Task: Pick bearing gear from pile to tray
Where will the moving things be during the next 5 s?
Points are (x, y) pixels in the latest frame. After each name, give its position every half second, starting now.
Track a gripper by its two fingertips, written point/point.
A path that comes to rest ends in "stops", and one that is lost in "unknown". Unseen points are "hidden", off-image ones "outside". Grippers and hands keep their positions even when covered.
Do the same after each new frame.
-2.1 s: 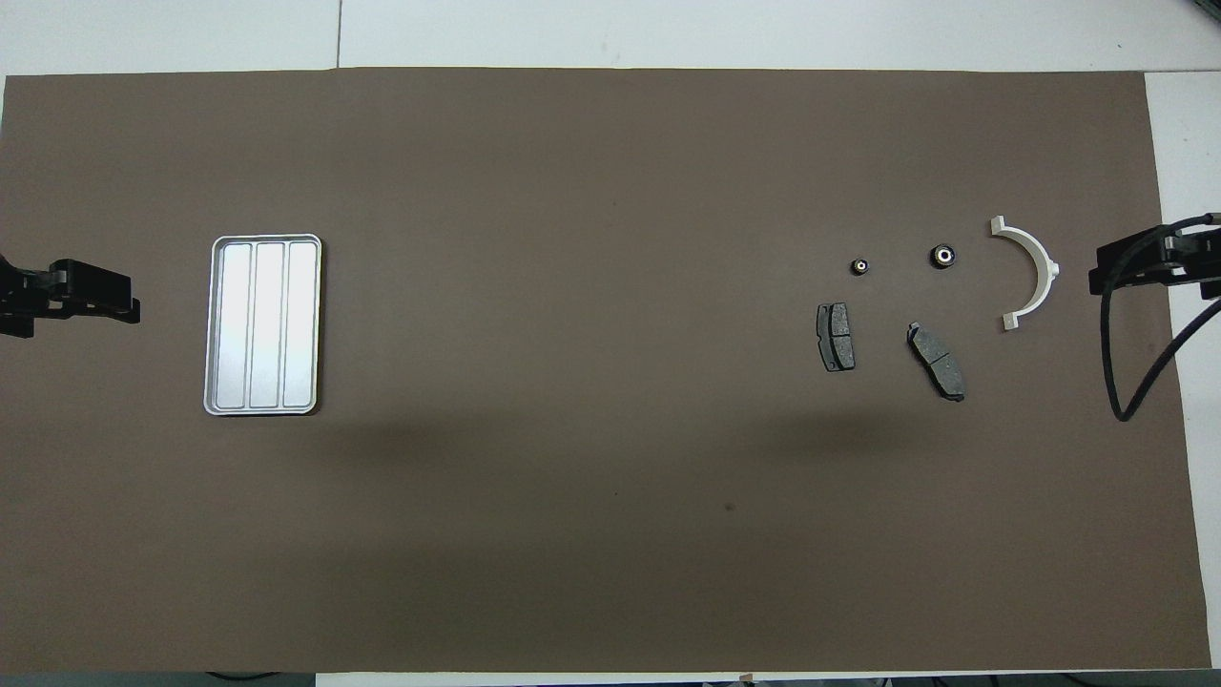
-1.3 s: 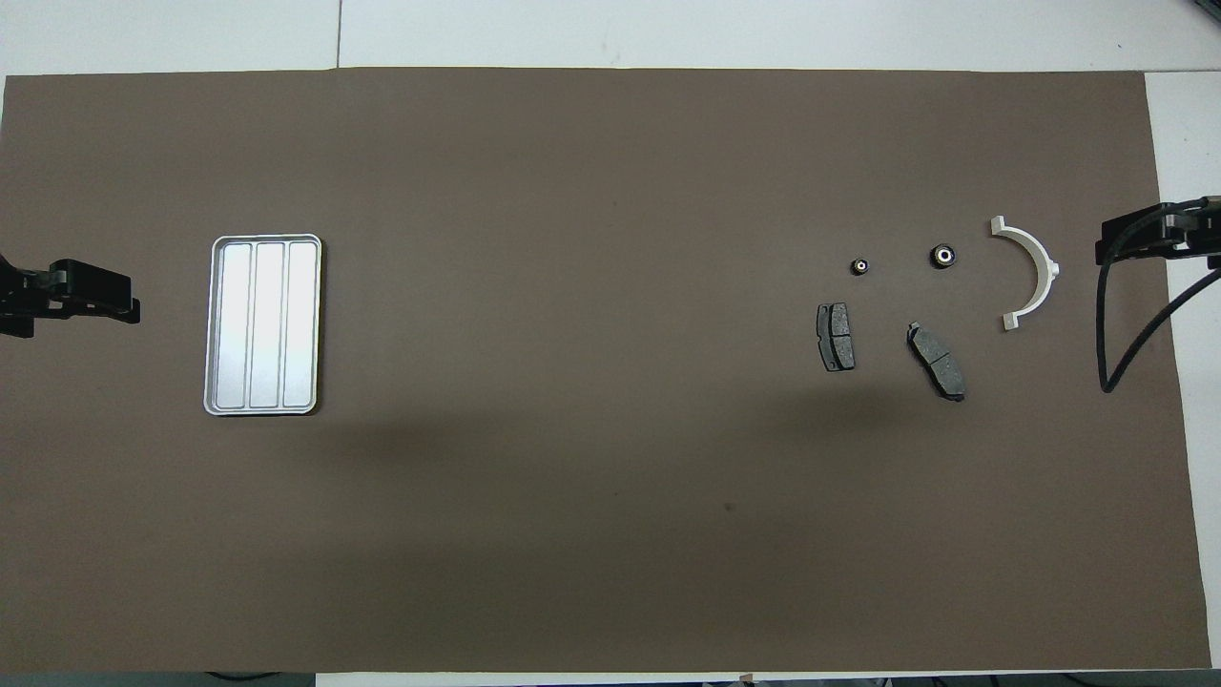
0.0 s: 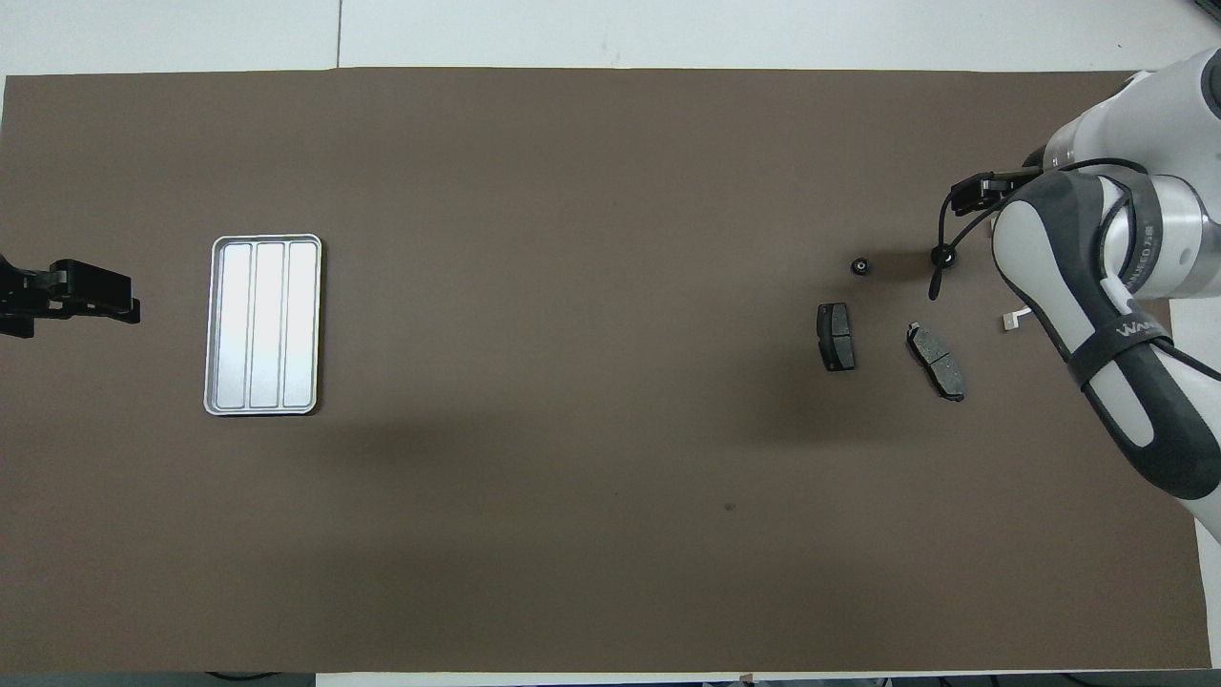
larger black bearing gear: (942, 256) (942, 256) hidden hidden hidden hidden (956, 231) hidden hidden hidden hidden
robot's right gripper: (1036, 205)/(962, 206) (994, 207)/(924, 209) (976, 221)/(909, 223) (961, 240)/(906, 243) (943, 243)/(926, 243) (952, 235)/(934, 236) (972, 198)/(952, 198) (824, 192)/(803, 189) (662, 240)/(642, 235) (622, 255)/(605, 250) (610, 260)/(593, 255)

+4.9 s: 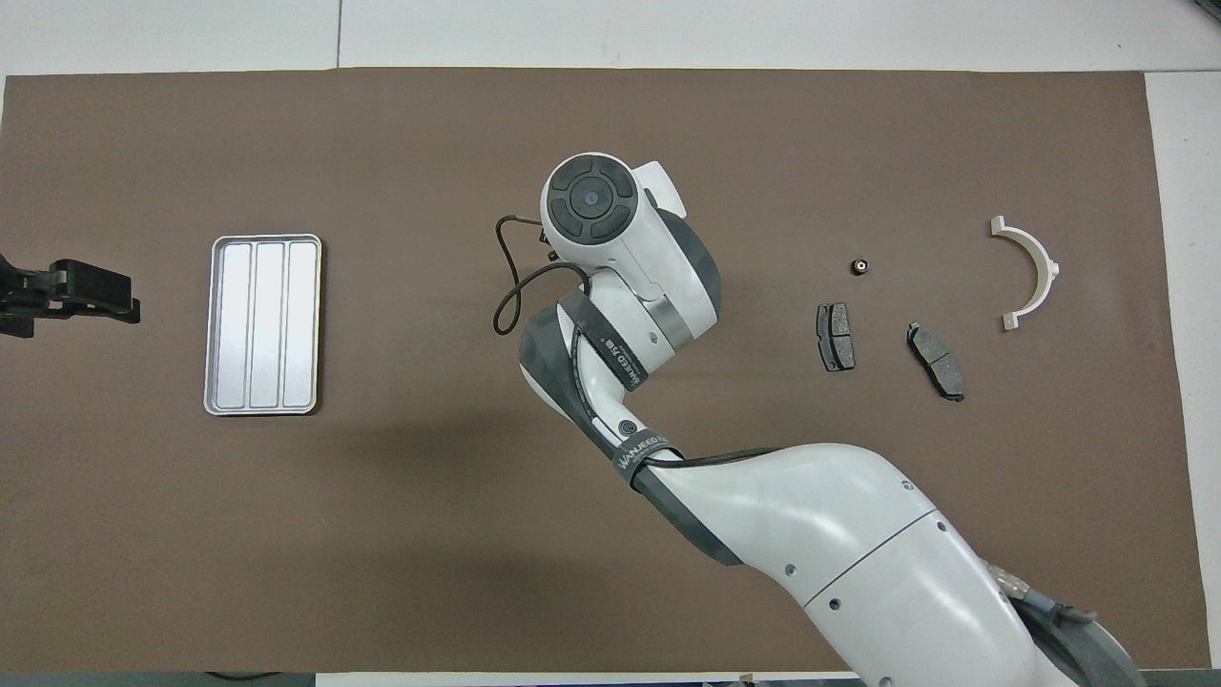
robot's right gripper: (609, 255)/(592, 250) (617, 271)/(601, 266) (619, 272)/(600, 267) (654, 251)/(608, 236) (772, 170)/(711, 158) (1017, 146)/(926, 148) (1093, 207)/(1004, 216) (1007, 215)/(927, 225) (1003, 220)/(925, 228) stops

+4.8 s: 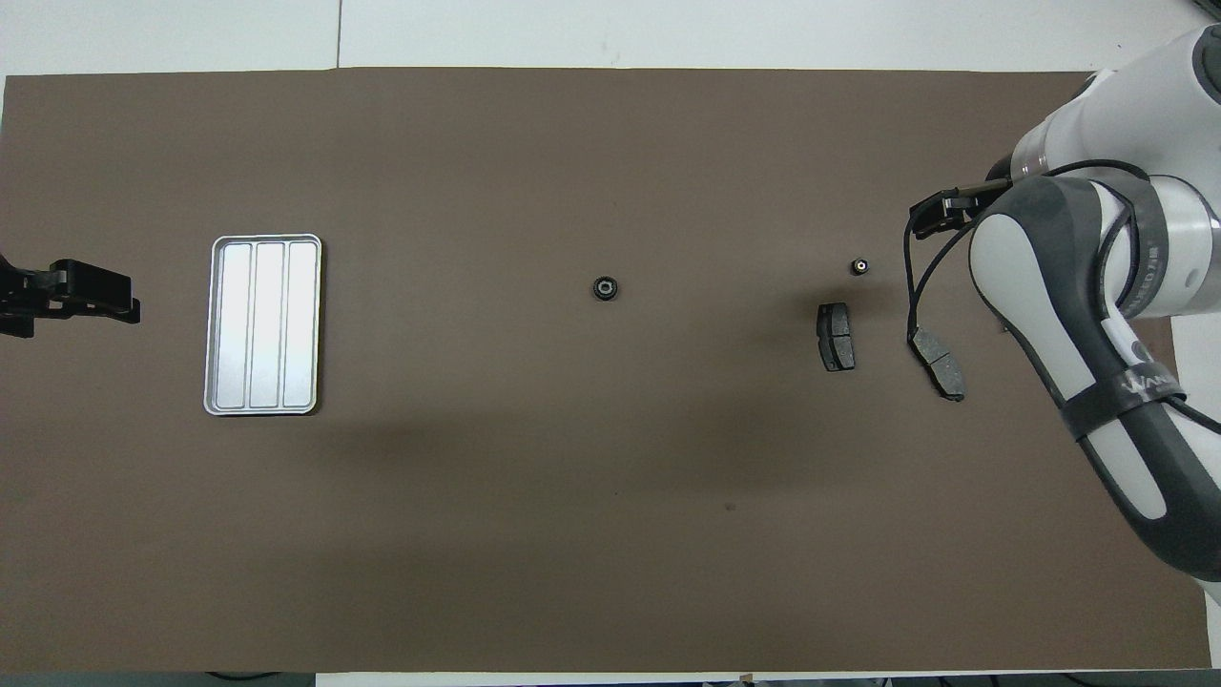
robot's right gripper: (999, 222)/(921, 229) (999, 222)/(923, 229) (977, 214)/(904, 221) (910, 210)/(842, 217) (894, 216)/(829, 222) (887, 230)/(827, 236) (885, 241)/(826, 247) (884, 249)/(825, 255) (868, 257)/(842, 260) (867, 257)/(851, 259) (901, 220)/(883, 222)

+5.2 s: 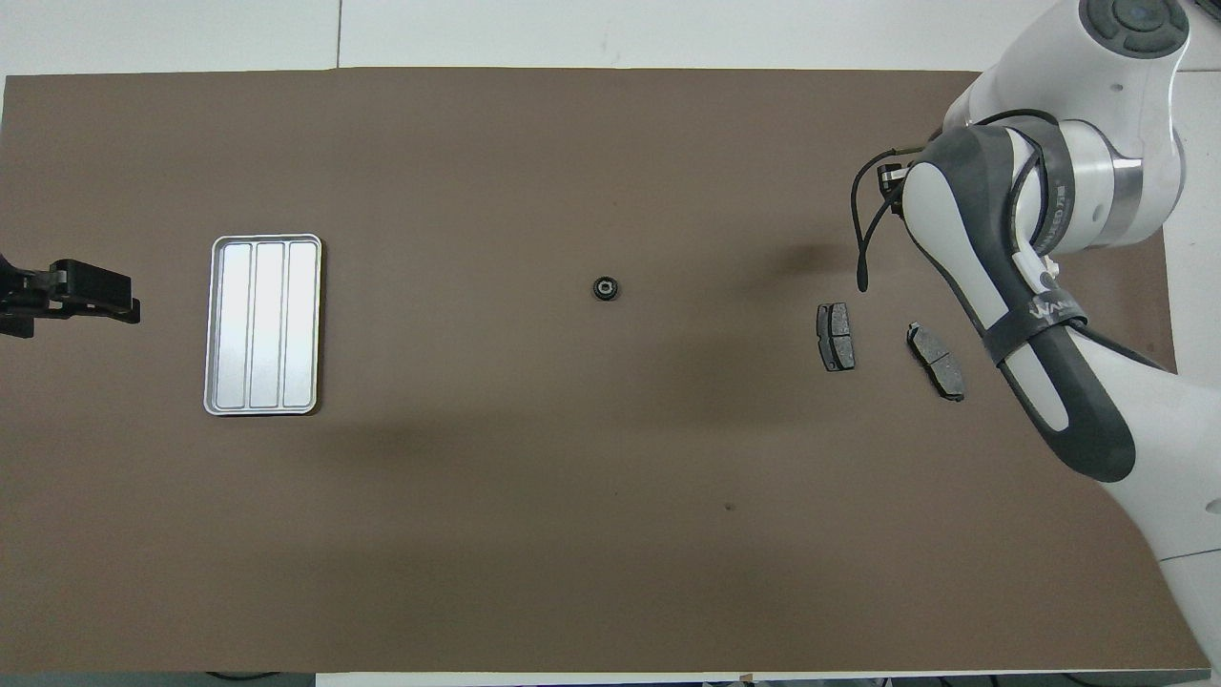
robot's right gripper: (915, 202)/(896, 203) (788, 203)/(769, 202) (710, 222)/(692, 220) (671, 250)/(654, 248) (665, 261)/(649, 259) (659, 270)/(643, 269) (664, 274)/(639, 271) (688, 261)/(623, 253) (767, 187)/(696, 181) (986, 127)/(904, 137) (1168, 143)/(1065, 150)

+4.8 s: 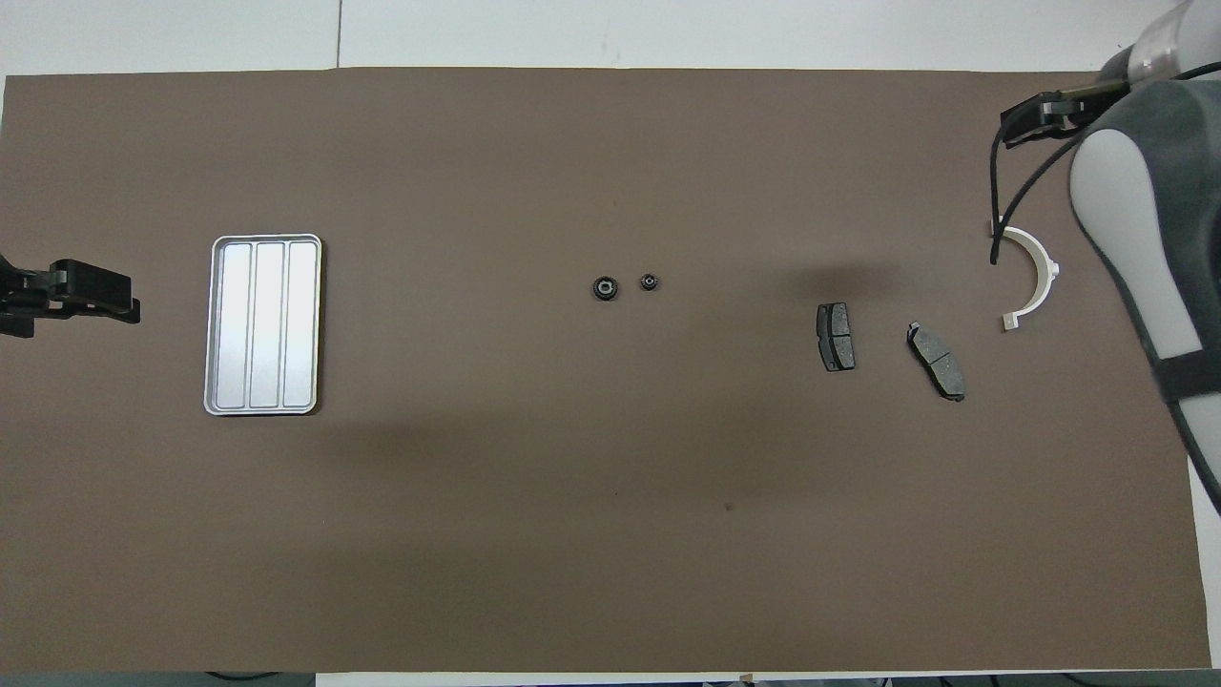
robot's left gripper: (127, 310)/(27, 324) (132, 310)/(31, 324) (138, 310)/(37, 322) (246, 284)/(153, 309) (439, 251)/(363, 283) (525, 221)/(459, 255) (555, 229)/(495, 263) (623, 246)/(567, 281) (624, 249)/(568, 283) (622, 261)/(577, 289) (620, 271)/(580, 295)
robot's right gripper: (1111, 127)/(1015, 137) (1214, 193)/(1102, 195) (1167, 263)/(1066, 259) (1158, 282)/(1059, 277) (1165, 282)/(1066, 276) (1173, 281)/(1073, 274) stops

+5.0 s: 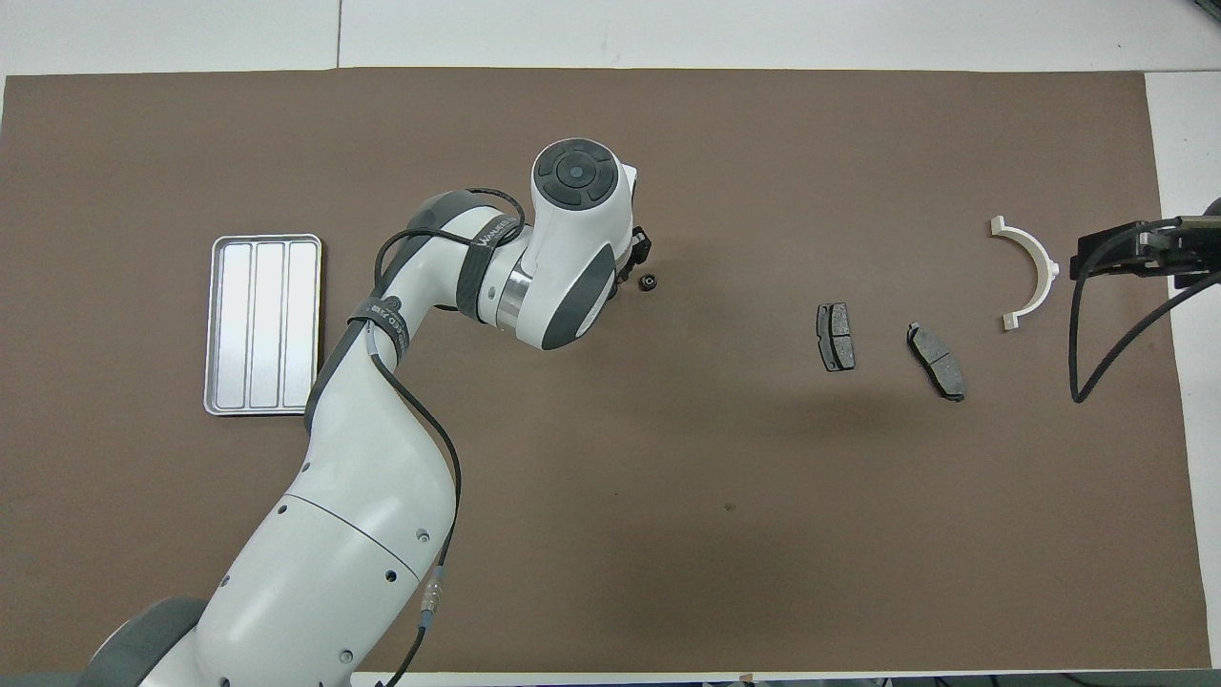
larger black bearing gear: (605, 288) (549, 290) (493, 292) (436, 294) (341, 327) (253, 356) (247, 356) (254, 362) stops
robot's left gripper: (620, 270)/(580, 295) (614, 278)/(593, 291) (579, 252)/(559, 266) (445, 287)/(421, 300) (340, 330)/(315, 339) (264, 346)/(239, 352) (261, 350)/(237, 355) (264, 356)/(240, 362) (266, 357)/(242, 362) (271, 356)/(246, 361) (285, 302)/(219, 322)

